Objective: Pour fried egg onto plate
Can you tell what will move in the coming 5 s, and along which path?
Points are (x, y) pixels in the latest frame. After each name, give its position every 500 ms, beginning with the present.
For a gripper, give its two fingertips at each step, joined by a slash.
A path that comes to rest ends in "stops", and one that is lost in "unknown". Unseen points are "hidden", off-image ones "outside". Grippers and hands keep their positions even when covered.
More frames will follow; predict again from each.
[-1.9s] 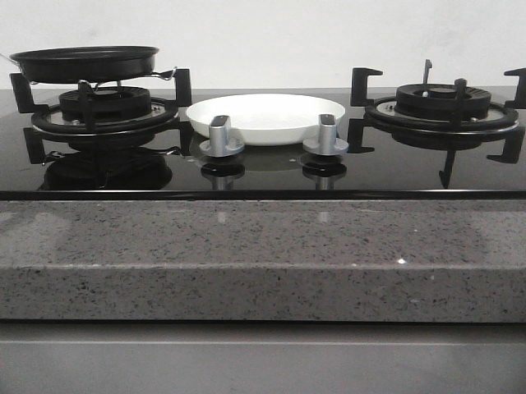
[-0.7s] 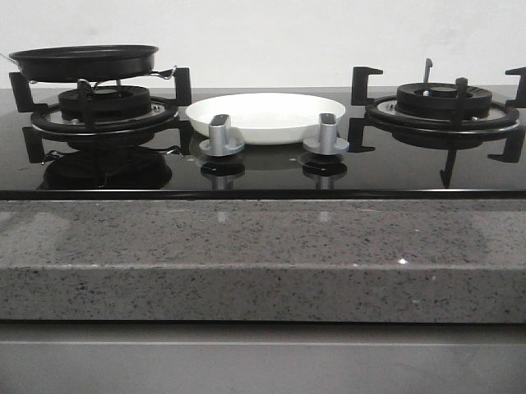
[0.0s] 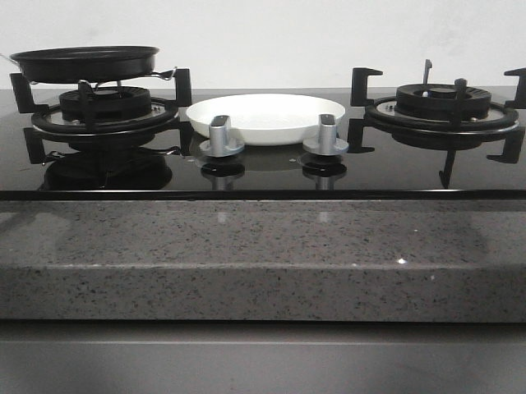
white plate: (265, 118) (265, 118) (265, 118) (265, 118) (265, 118) (265, 118) (266, 118) (265, 119) (265, 103) (261, 66) (249, 2)
robot's right gripper: outside outside outside outside (382, 34)/(414, 41) (345, 84)/(367, 86) (344, 103)/(365, 104) (342, 113)/(357, 116) (341, 110)/(343, 111) (350, 52)/(352, 53) outside

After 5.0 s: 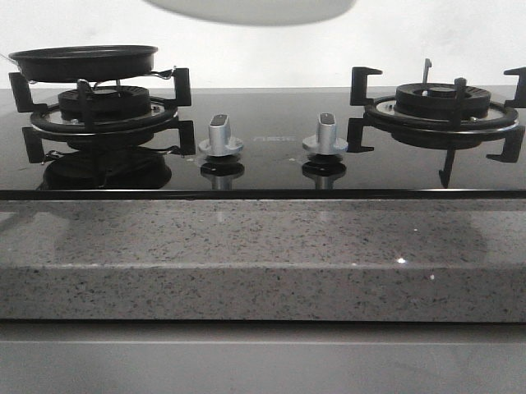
white plate: (249, 2) (260, 83) (267, 102) stops
robot's right gripper: outside (373, 67)/(376, 68) (375, 82)/(378, 83) stops

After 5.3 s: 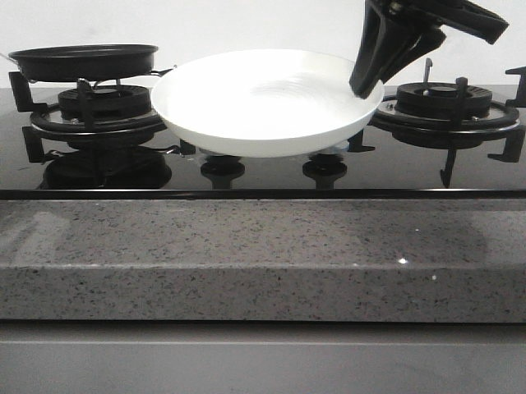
black frying pan: (85, 64) (86, 56) hidden hidden (230, 3) (242, 10) (234, 13) (138, 13) (97, 22) (96, 38) (97, 54)
fried egg: hidden (95, 55) hidden hidden (224, 3) (267, 41) (271, 92) stops

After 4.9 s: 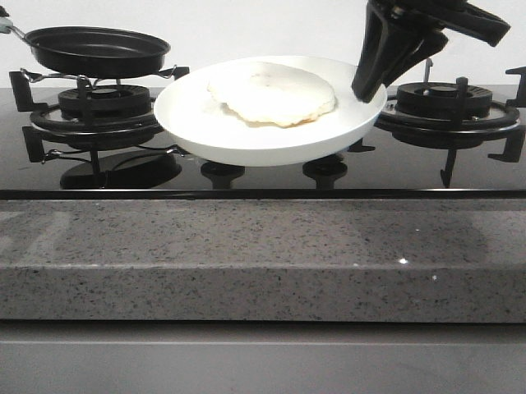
white plate: (270, 111) (270, 111) (270, 111) (270, 111) (270, 111) (270, 111) (269, 99) (264, 68) (268, 74) (276, 112) (273, 118)
black frying pan: (97, 52) (97, 61) stops
fried egg: (272, 94) (272, 94) (272, 94) (272, 94) (272, 94) (272, 94) (270, 82) (267, 54) (271, 64) (278, 103) (275, 109)
robot's right gripper: (378, 86)/(381, 87) (378, 86)/(381, 87) (378, 86)/(381, 87) (378, 86)/(381, 87) (378, 86)/(381, 87) (378, 86)/(381, 87) (378, 86)/(381, 87) (369, 31)/(372, 32) (345, 73)/(348, 74) (357, 99)/(363, 101) (359, 8)/(380, 14)

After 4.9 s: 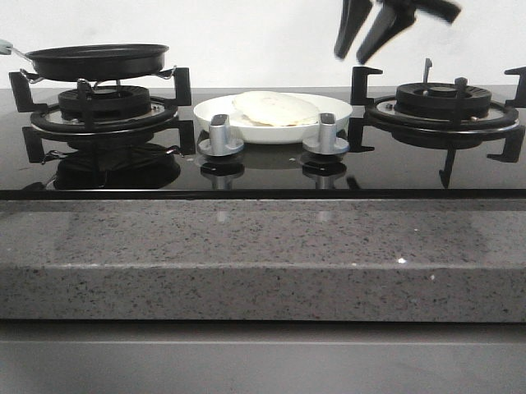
robot's right gripper: (354, 51)/(373, 57) outside outside outside outside outside stops

